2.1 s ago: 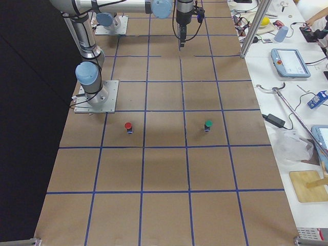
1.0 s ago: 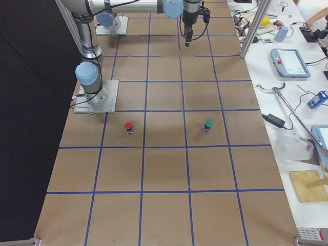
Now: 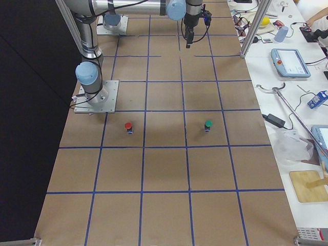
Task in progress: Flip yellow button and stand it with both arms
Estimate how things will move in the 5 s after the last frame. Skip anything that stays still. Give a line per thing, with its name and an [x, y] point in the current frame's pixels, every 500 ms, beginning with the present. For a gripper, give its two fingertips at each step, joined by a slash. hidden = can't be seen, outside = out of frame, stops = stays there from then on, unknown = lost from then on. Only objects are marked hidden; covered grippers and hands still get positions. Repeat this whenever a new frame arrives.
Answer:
robot's left gripper: outside outside outside outside outside/[169, 2] [173, 0]/[168, 4] [172, 2]/[168, 5] [171, 3]/[168, 6] [170, 3]/[169, 5] outside/[170, 0] [175, 4]/[175, 4]
robot's right gripper: [187, 38]/[188, 48] [185, 35]/[187, 45] [182, 25]/[183, 34] [180, 22]/[182, 32] [179, 20]/[180, 30] [177, 19]/[178, 29] [176, 19]/[177, 29] [174, 20]/[175, 30] [172, 21]/[173, 31] [169, 22]/[169, 32] [168, 22]/[169, 32]

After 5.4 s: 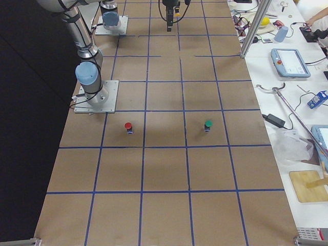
yellow push button: [177, 12] hidden hidden hidden hidden hidden hidden hidden hidden hidden [173, 74]
robot's left gripper: [178, 8]/[180, 6] [183, 4]/[186, 0] [181, 6]/[184, 1] [178, 7]/[182, 1] [175, 9]/[179, 3] [174, 8]/[179, 3] [175, 7]/[180, 1] [175, 6]/outside [172, 9]/outside [176, 13]/[184, 5] [179, 10]/[186, 9]
robot's right gripper: [170, 22]/[170, 32] [172, 22]/[168, 35] [173, 9]/[164, 24] outside/[170, 14] outside/[175, 14] [183, 0]/[175, 13] [180, 3]/[176, 10] [180, 3]/[176, 10] [181, 4]/[178, 11] [184, 25]/[181, 32] [178, 55]/[177, 62]

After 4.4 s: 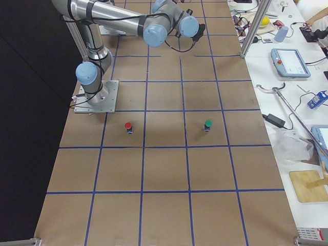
yellow push button: hidden hidden [173, 82] [171, 108] [167, 123] [165, 127] stops
robot's left gripper: [174, 13]/[183, 4] [179, 11]/[187, 8] [172, 1]/[175, 5] outside outside outside outside stops
robot's right gripper: [184, 19]/[180, 26] [180, 48]/[178, 55] [175, 81]/[174, 87] [173, 110]/[173, 116] [170, 121]/[170, 127] [167, 123]/[167, 129] [169, 115]/[170, 128] [170, 99]/[172, 113] [164, 62]/[167, 75] [164, 35]/[164, 46] [172, 24]/[173, 34]

